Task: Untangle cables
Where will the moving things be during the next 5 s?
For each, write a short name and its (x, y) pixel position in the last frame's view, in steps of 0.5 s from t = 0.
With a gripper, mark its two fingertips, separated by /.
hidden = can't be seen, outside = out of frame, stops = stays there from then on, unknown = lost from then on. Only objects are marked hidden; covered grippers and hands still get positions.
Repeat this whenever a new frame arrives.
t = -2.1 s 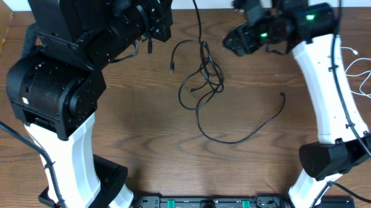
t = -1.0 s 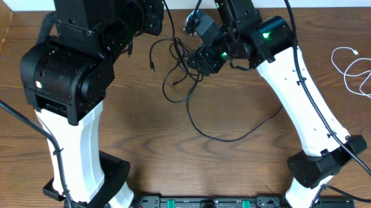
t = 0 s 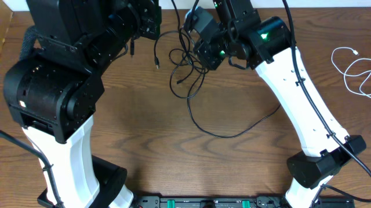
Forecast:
black cable with small plug: (206, 97) (259, 78) (300, 64) (290, 64) (281, 64) (271, 64) (261, 62) (261, 55) (263, 56) (265, 56) (247, 54)
black USB cable: (181, 48) (258, 33) (314, 21) (292, 25) (269, 29) (251, 31) (242, 29) (246, 24) (239, 32) (234, 35) (214, 31)
robot's left gripper: outside outside outside outside (168, 16)/(182, 19) (199, 25)/(213, 30) (220, 38)/(234, 45) (228, 41)/(242, 46) (236, 30)/(250, 34) (238, 28)/(250, 26) (215, 23)/(216, 23)
robot's right gripper: (196, 49)/(196, 49) (246, 3)/(246, 3) outside outside outside outside outside outside outside outside outside

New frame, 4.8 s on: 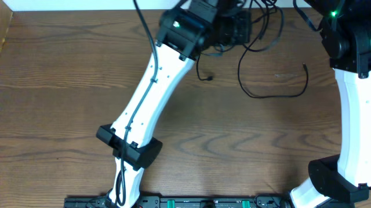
black cable with small plug: (265, 57) (219, 51) (139, 78) (160, 84) (180, 91) (182, 93) (184, 95) (184, 94) stops
black USB cable: (232, 36) (188, 24) (97, 53) (130, 59) (162, 65) (171, 70) (180, 76) (176, 70) (173, 67) (171, 66) (169, 66)
robot's left gripper: (248, 31)/(249, 31) (146, 12)/(147, 11) (125, 9)/(126, 9) outside (170, 22)/(171, 22) (176, 46)/(177, 46) (191, 55)/(192, 56) (182, 32)/(183, 33) (175, 23)/(176, 23) (164, 18)/(165, 18) (163, 18)/(165, 17)
robot's right gripper: outside outside outside (253, 20)/(266, 13) (198, 44)/(211, 31) (200, 57)/(211, 42) (191, 69)/(199, 54) (187, 64)/(195, 50) (182, 59)/(192, 46) (180, 53)/(195, 42) (168, 49)/(188, 36)

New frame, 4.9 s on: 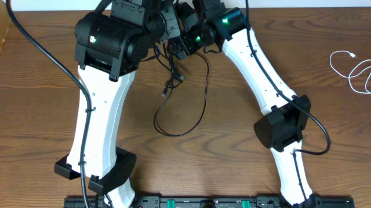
black cable with small plug: (182, 91) (183, 91) (183, 91) (182, 88) (178, 85) (176, 82) (179, 80) (184, 77) (188, 74) (216, 66) (246, 57)
black USB cable: (169, 66) (169, 64) (170, 64) (170, 60) (163, 53) (159, 45) (162, 40) (167, 39) (172, 37) (191, 34) (210, 25)
robot's left gripper: (163, 19)/(165, 18) (166, 13)/(168, 13) (165, 8)/(167, 8) outside outside outside outside outside outside outside outside
robot's right gripper: (169, 50)/(188, 37) (168, 45)/(188, 34) (168, 49)/(188, 35) (178, 47)/(190, 34) (180, 57)/(191, 39) (173, 60)/(180, 42) (169, 60)/(176, 42) (173, 51)/(174, 48) (186, 45)/(186, 45) (235, 34)/(235, 34) (271, 20)/(271, 20)

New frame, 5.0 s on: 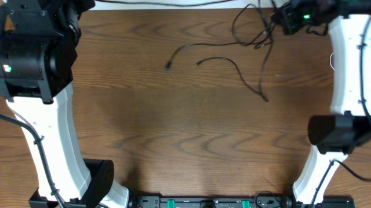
black cable with small plug: (248, 57) (277, 58) (264, 79) (259, 77) (254, 71) (247, 64) (245, 64) (243, 63) (232, 59) (218, 47) (204, 47)
black USB cable: (212, 24) (250, 24) (266, 36) (263, 33) (259, 40) (254, 48) (253, 48) (252, 46) (240, 42) (221, 34) (202, 30)
robot's left gripper: outside outside outside (190, 14)/(217, 18) (227, 20)/(243, 24) (236, 21)/(250, 25) (226, 15)/(242, 20) (233, 20)/(234, 20) (204, 15)/(205, 15) (171, 3)/(172, 3) outside
robot's right gripper: (275, 17)/(275, 17) outside outside outside outside outside outside outside outside outside outside

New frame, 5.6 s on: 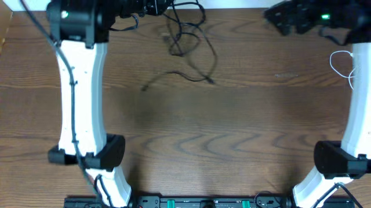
black cable with small plug: (189, 55) (202, 61) (183, 64) (192, 65) (185, 63) (159, 59) (194, 65) (206, 65) (225, 56) (221, 50) (144, 53)
black USB cable: (183, 29) (199, 43) (179, 38) (192, 42) (183, 42) (150, 39) (194, 40) (204, 45) (199, 40) (173, 44) (133, 47)
robot's right gripper: (262, 15)/(288, 0) (210, 35)/(222, 18) (202, 33)/(212, 17) (204, 23)/(205, 21) (211, 19)/(211, 19) (266, 15)/(275, 10) (215, 27)/(221, 19) (226, 20)/(226, 20) (259, 14)/(259, 14) (314, 2)/(314, 2) outside

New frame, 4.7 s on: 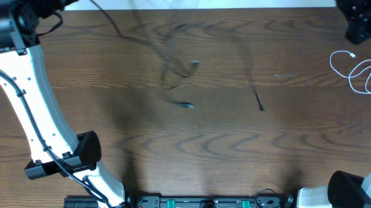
black cable with small plug: (213, 49) (138, 52) (177, 54) (221, 58) (227, 59) (227, 56) (203, 56) (179, 57) (163, 58) stops
black USB cable: (158, 49) (137, 40) (168, 41) (199, 46) (205, 45) (196, 41) (166, 48) (137, 55) (118, 60) stops
robot's left gripper: outside outside outside outside outside outside outside outside outside (102, 4)/(112, 1) (107, 37)/(113, 37)
robot's right gripper: outside (327, 7)/outside (249, 32)/(262, 21) (215, 40)/(224, 26) (219, 36)/(219, 36) (253, 23)/(253, 23) (314, 5)/(314, 5) (351, 4)/(351, 4) (340, 6)/(340, 6) (293, 18)/(314, 5) (281, 21)/(302, 6)

